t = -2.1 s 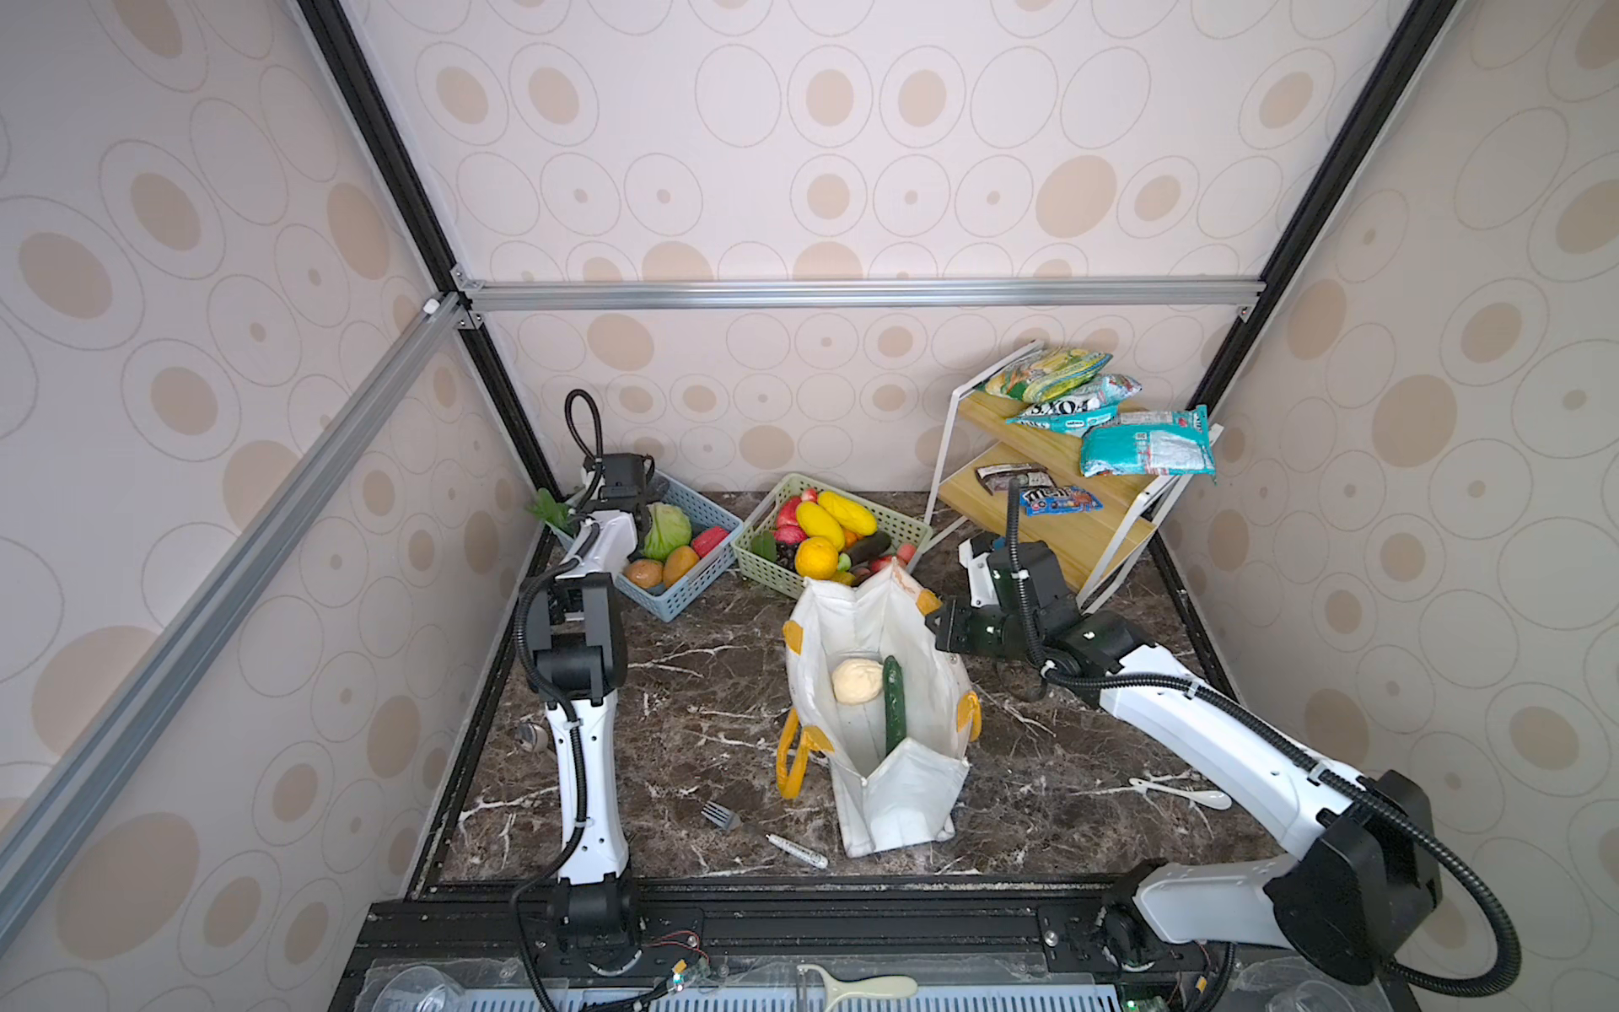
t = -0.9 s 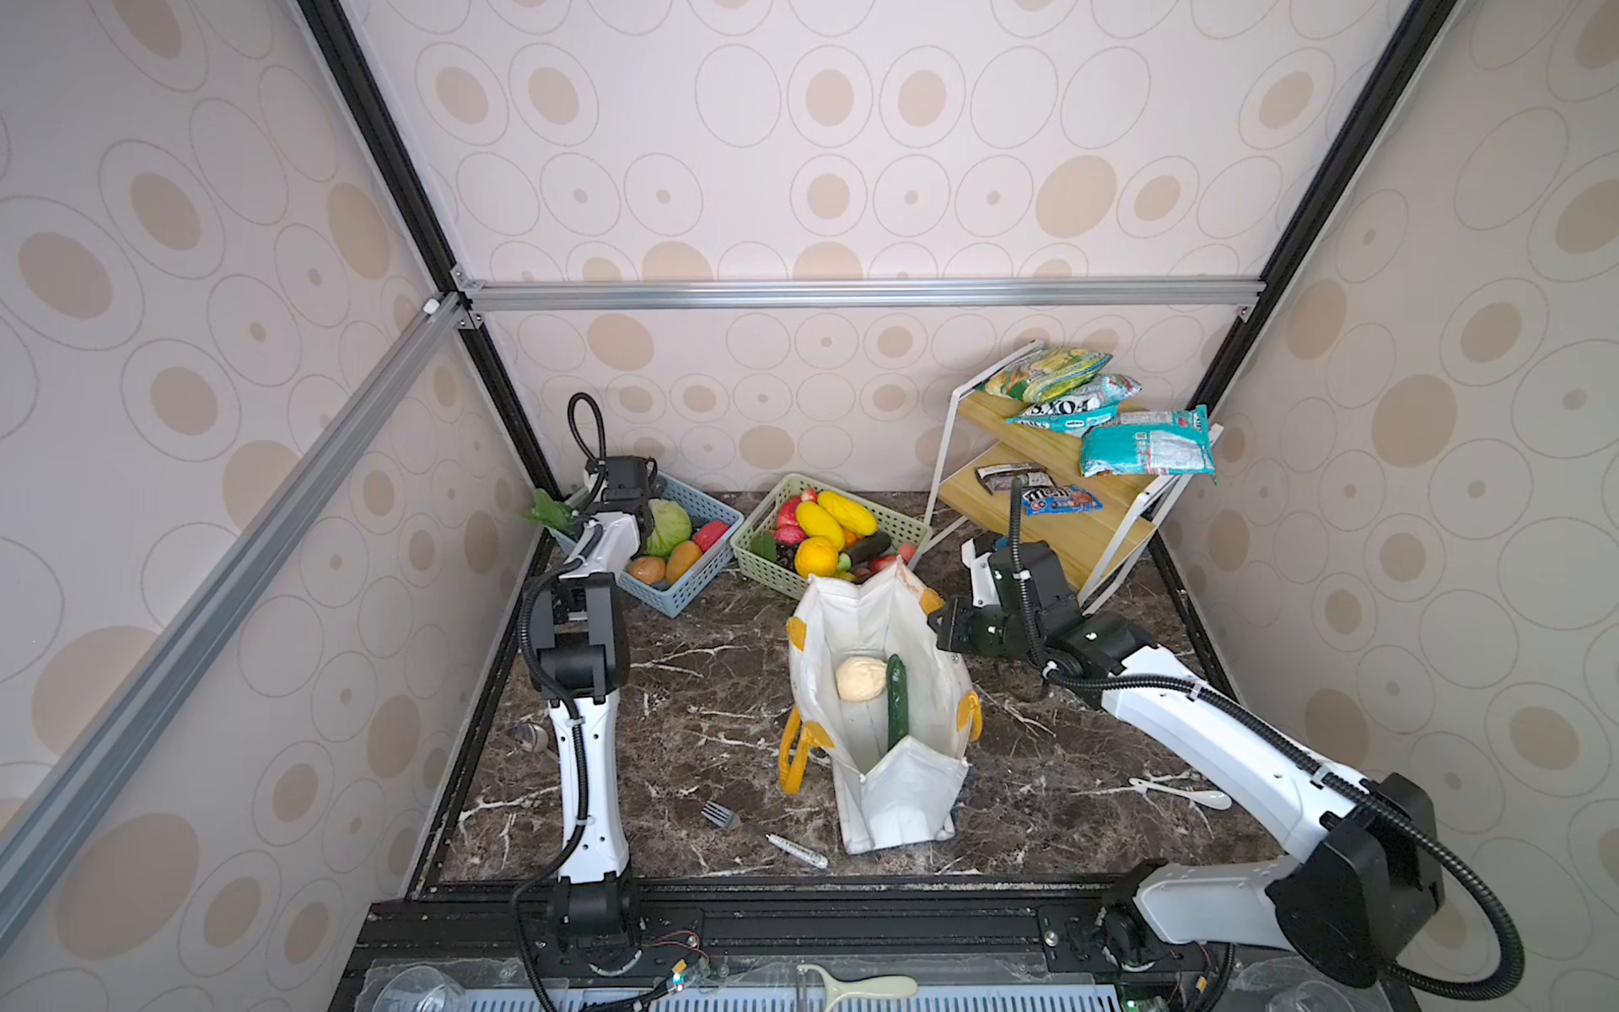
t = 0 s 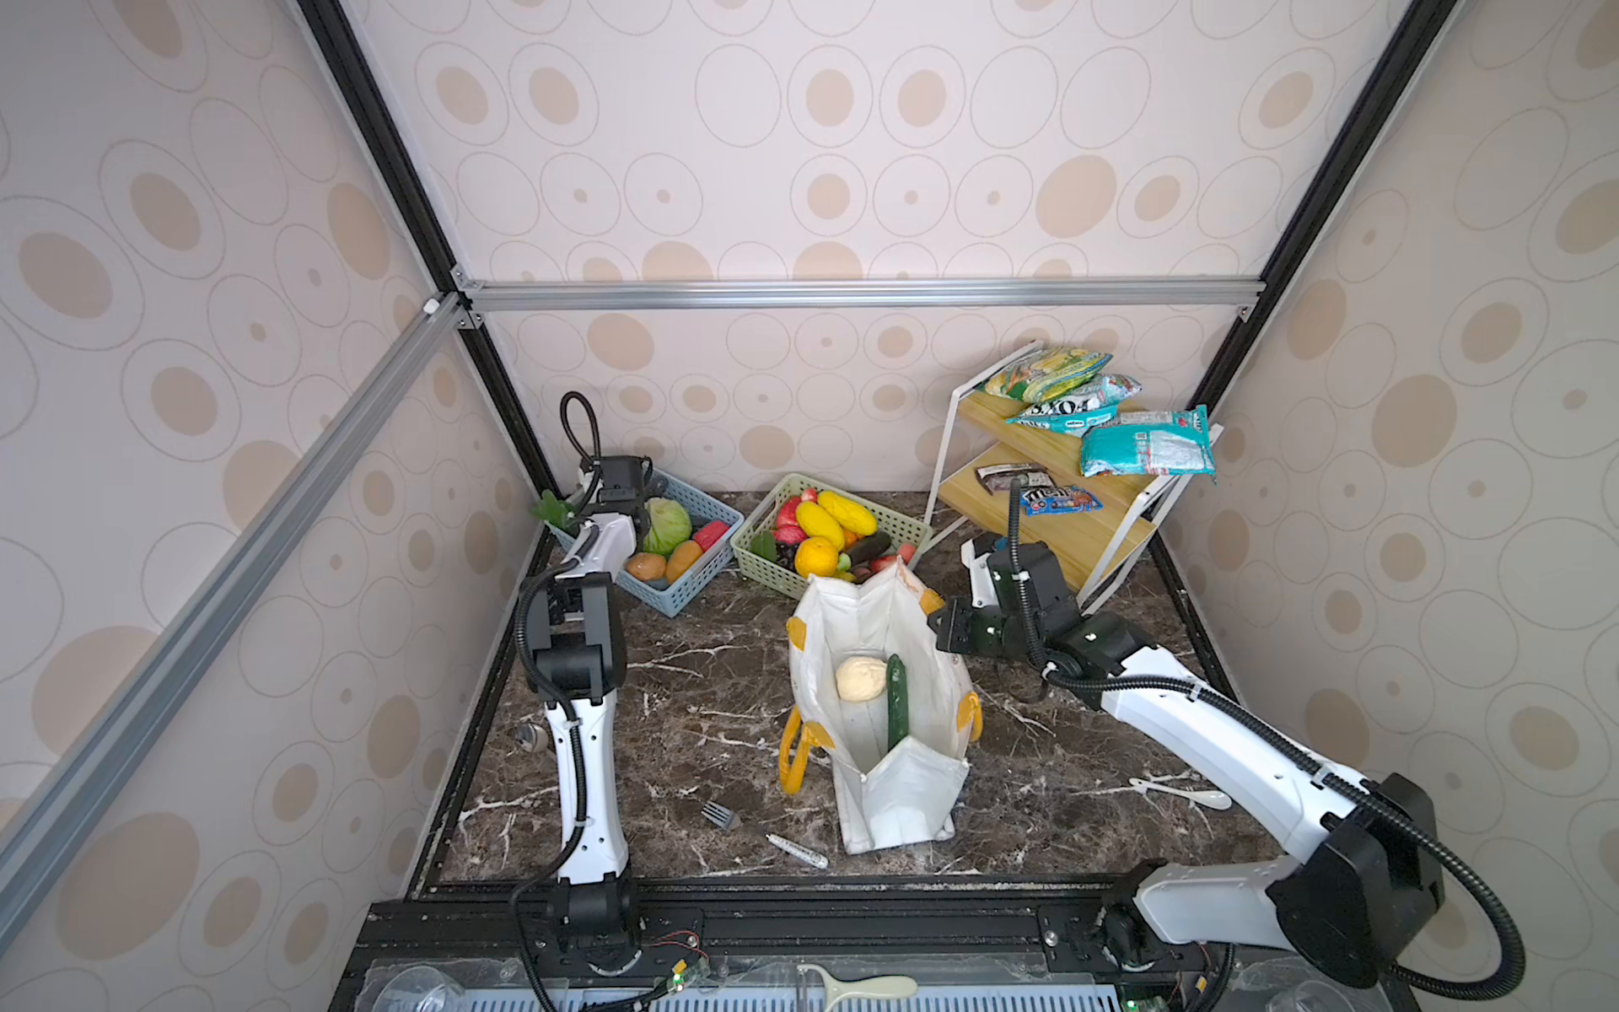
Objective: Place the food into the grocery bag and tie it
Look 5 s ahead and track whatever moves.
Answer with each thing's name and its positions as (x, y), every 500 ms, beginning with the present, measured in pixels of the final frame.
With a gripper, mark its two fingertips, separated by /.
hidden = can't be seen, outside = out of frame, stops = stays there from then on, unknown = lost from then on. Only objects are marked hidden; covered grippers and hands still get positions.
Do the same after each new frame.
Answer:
blue vegetable basket: (665, 539) (665, 539) (665, 539) (665, 539) (664, 539) (663, 540) (664, 546) (662, 561) (655, 584) stops
white radish with green leaves: (589, 536) (589, 534) (589, 534) (589, 534) (588, 534) (587, 534) hidden hidden hidden (602, 584) (602, 584)
purple onion: hidden hidden hidden hidden hidden (621, 497) (627, 501) (634, 512) (643, 531) stops
left gripper: (610, 526)/(635, 521) (607, 519)/(635, 514) (603, 520)/(632, 514) (600, 521)/(630, 514) (598, 529)/(627, 520) (597, 539)/(624, 529) (594, 552)/(621, 541) (592, 568)/(620, 558) (591, 583)/(618, 573) (585, 572)/(617, 560) (586, 563)/(625, 554)

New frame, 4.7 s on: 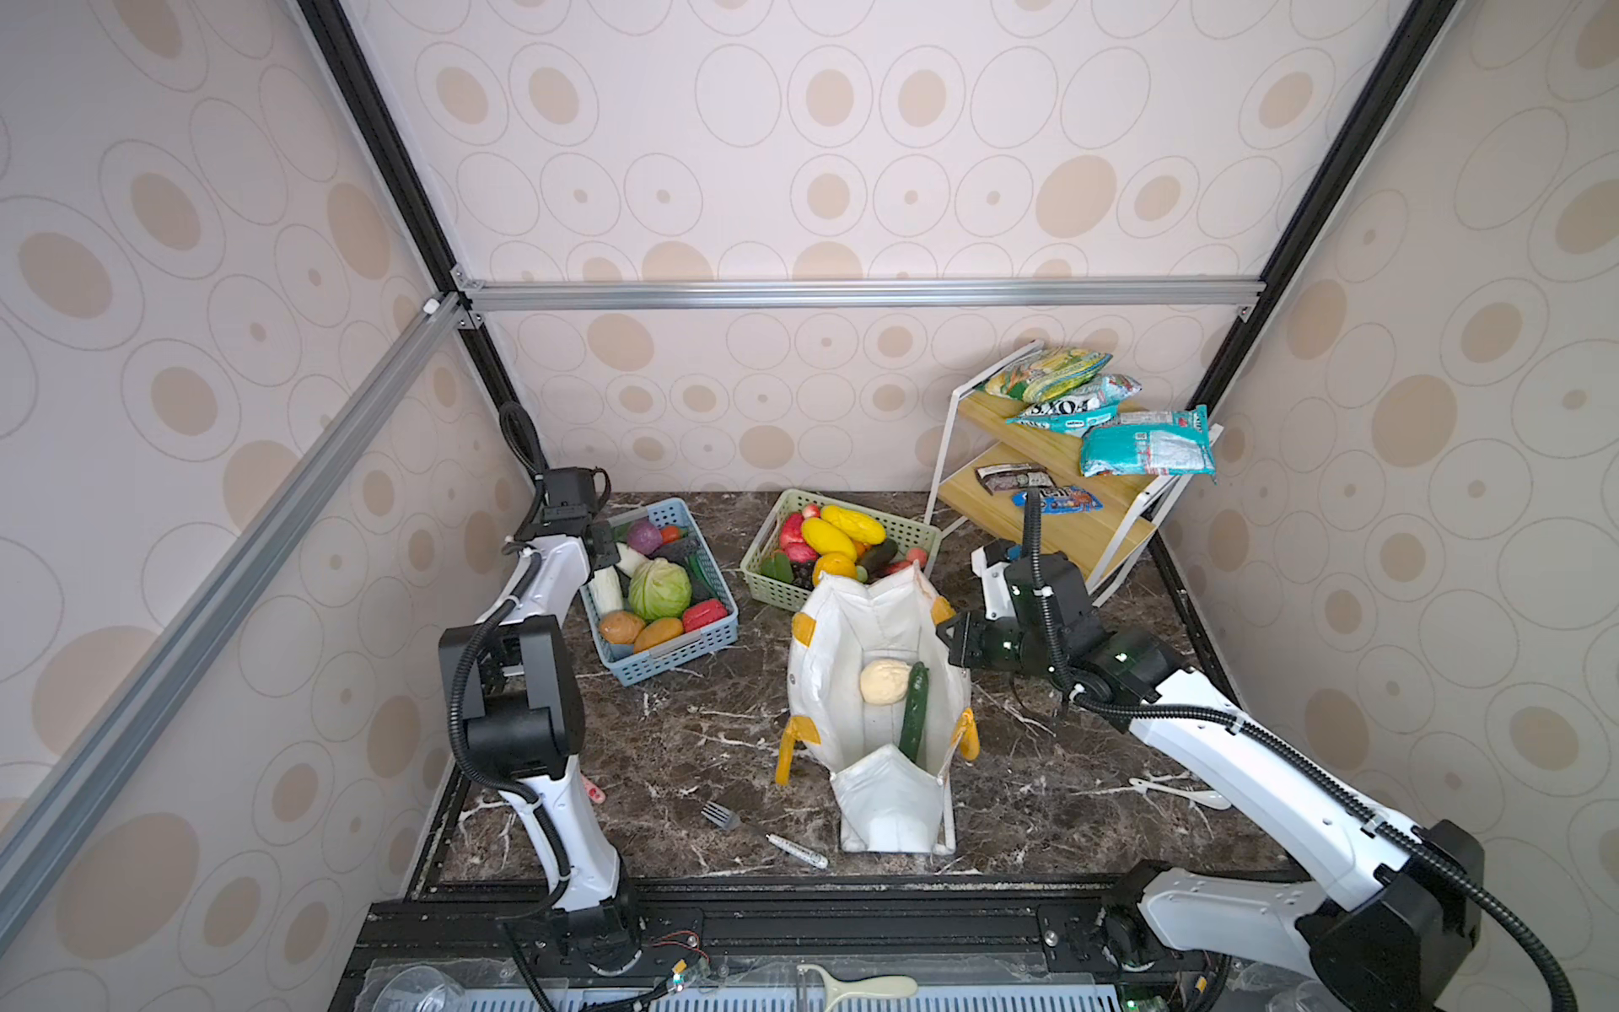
white radish with green leaves: (602, 584) (602, 584) (602, 584) (602, 587) (602, 584) (604, 559) (637, 538) (680, 534) (736, 526) (794, 526) (844, 566)
left gripper: (582, 562)/(617, 549) (589, 564)/(630, 557) (589, 567)/(627, 559) (587, 572)/(620, 564) (587, 569)/(615, 562) (587, 542)/(615, 534) (617, 528)/(645, 517) (660, 531)/(683, 511) (716, 526)/(736, 501) (774, 526)/(797, 501) (833, 564)/(856, 543)

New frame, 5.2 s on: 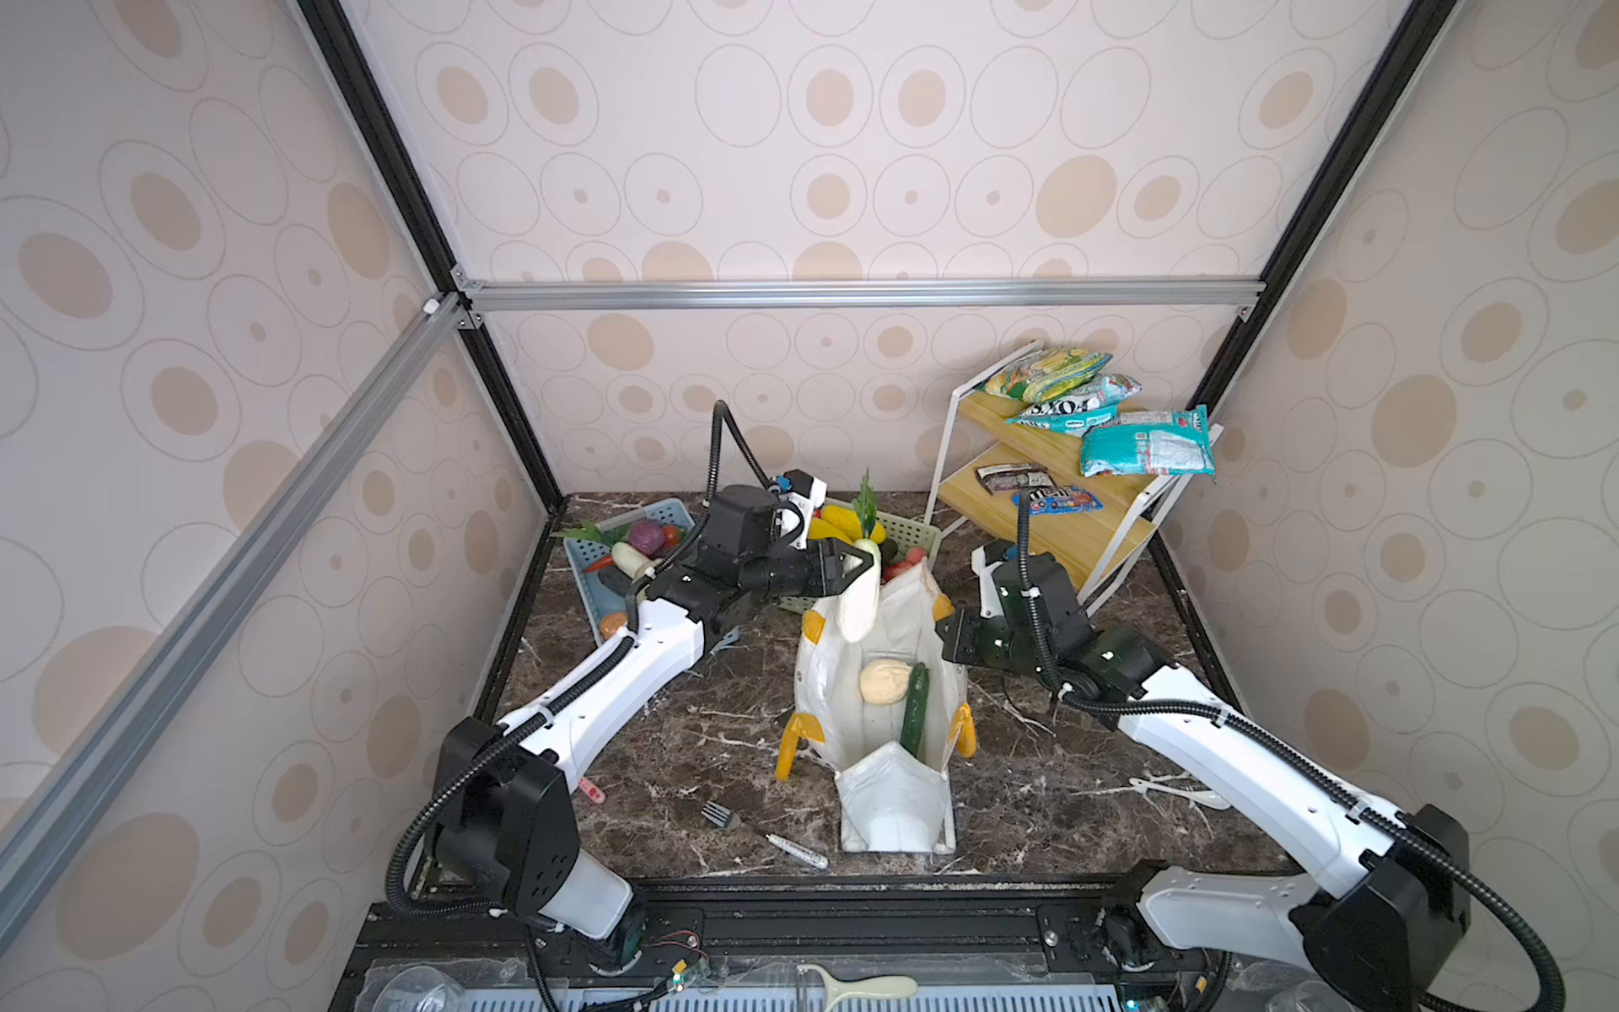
white radish with green leaves: (860, 579) (893, 617) (888, 648) (882, 670) (878, 685) (883, 697) (890, 708) stops
left gripper: (853, 577)/(875, 557) (888, 622)/(916, 600) (888, 655)/(916, 635) (879, 678)/(907, 658) (878, 691)/(907, 668) (875, 673)/(905, 645) (872, 645)/(900, 611) (804, 603)/(833, 573) (712, 578)/(744, 562) (663, 584)/(696, 572) (625, 591)/(660, 577)

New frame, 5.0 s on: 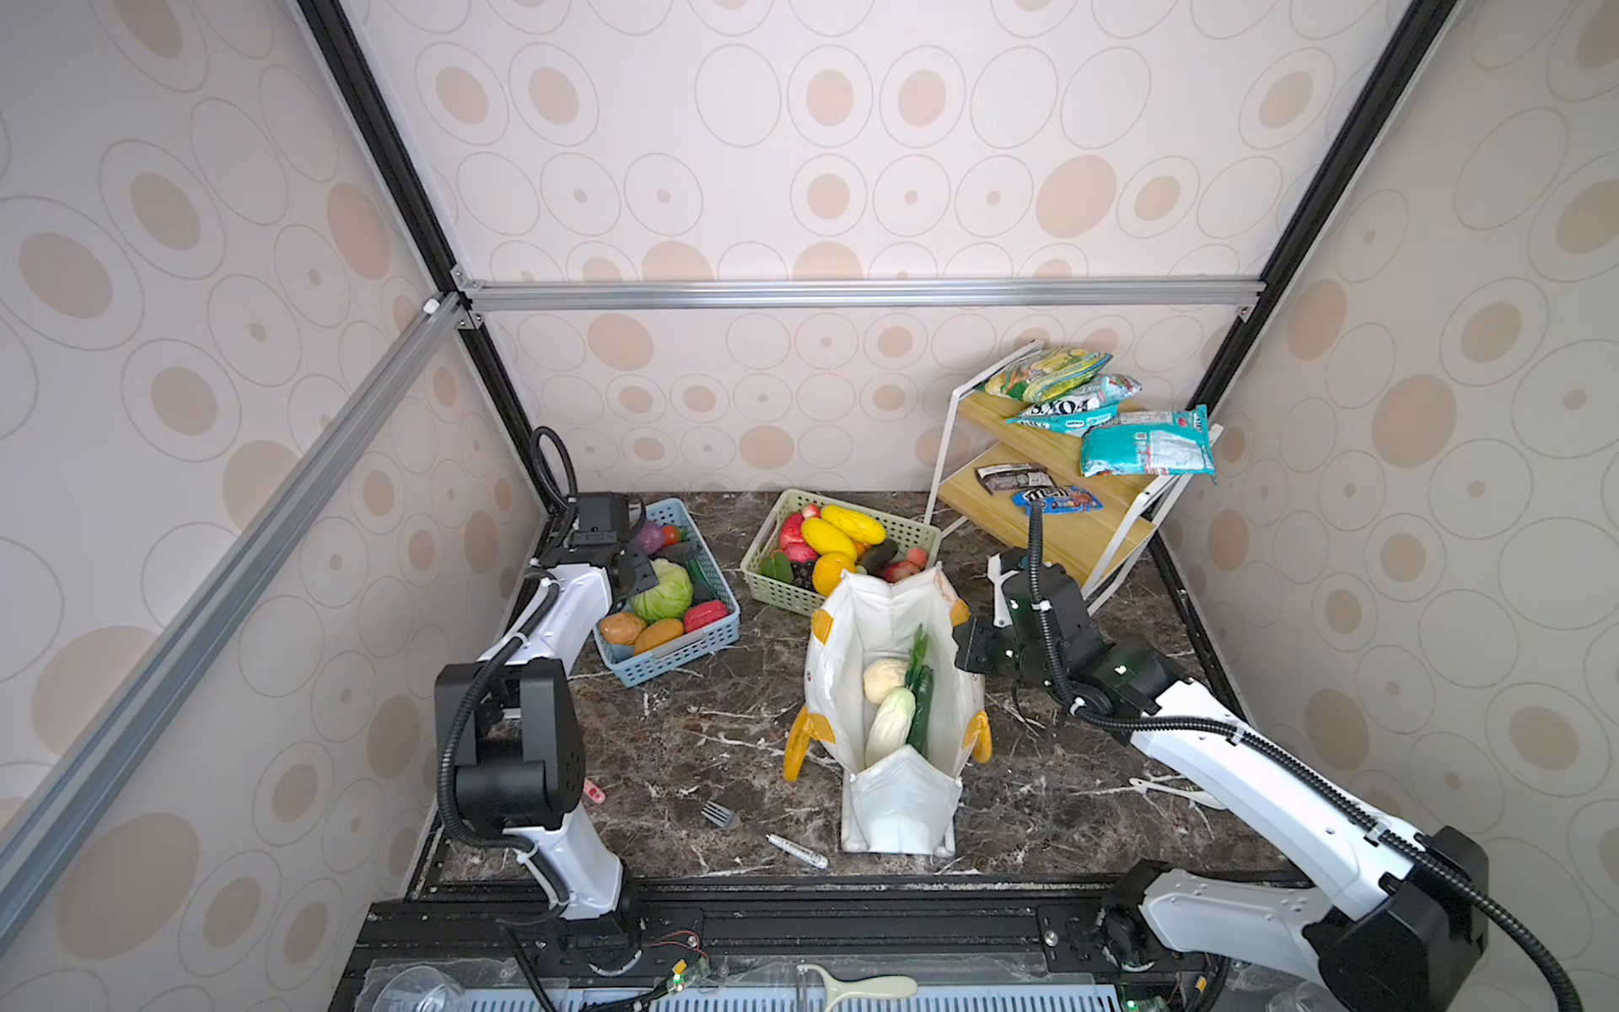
left gripper: (622, 592)/(658, 577) (610, 582)/(645, 567) (611, 581)/(646, 566) (611, 580)/(647, 565) (612, 579)/(648, 564) (613, 586)/(645, 571) (618, 585)/(648, 569) (621, 580)/(652, 561) (619, 566)/(652, 546) (619, 565)/(650, 547) (609, 567)/(635, 549)

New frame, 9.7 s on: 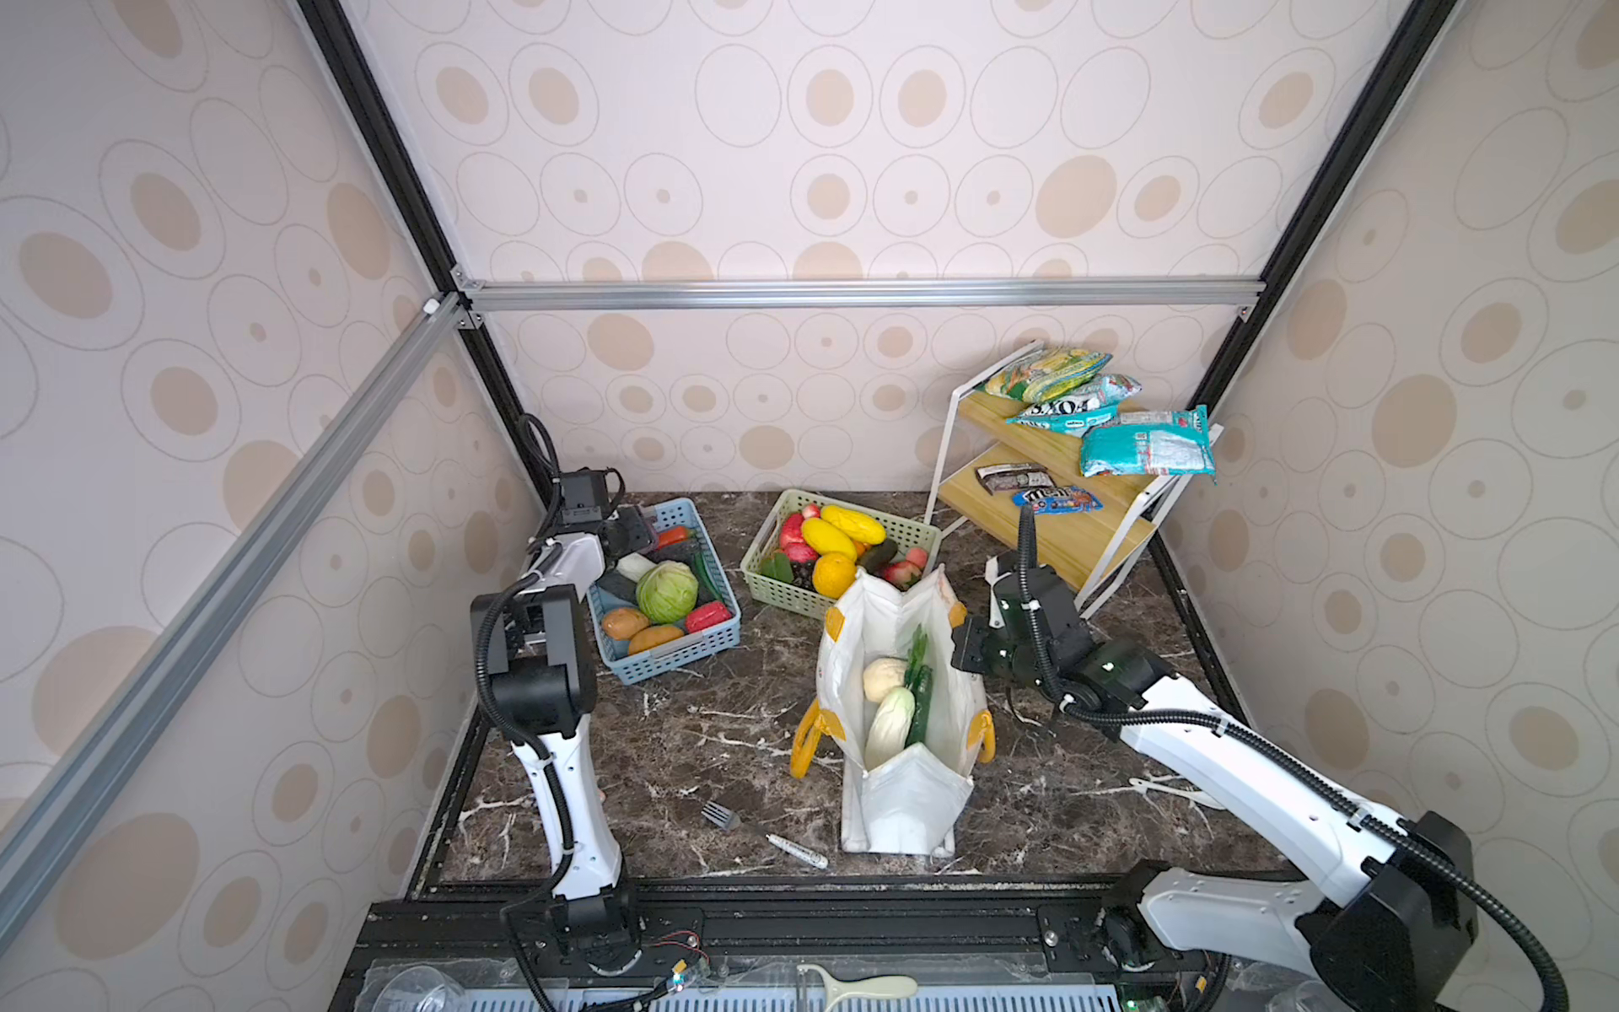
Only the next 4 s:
purple onion: (635, 531) hidden hidden hidden hidden hidden (660, 625) (673, 620) (673, 620)
left gripper: (620, 557)/(653, 539) (628, 552)/(663, 539) (632, 541)/(668, 531) (629, 545)/(664, 530) (649, 603)/(682, 588) (649, 641)/(681, 624) (637, 625)/(679, 602) (617, 569)/(658, 546) (617, 569)/(658, 549)

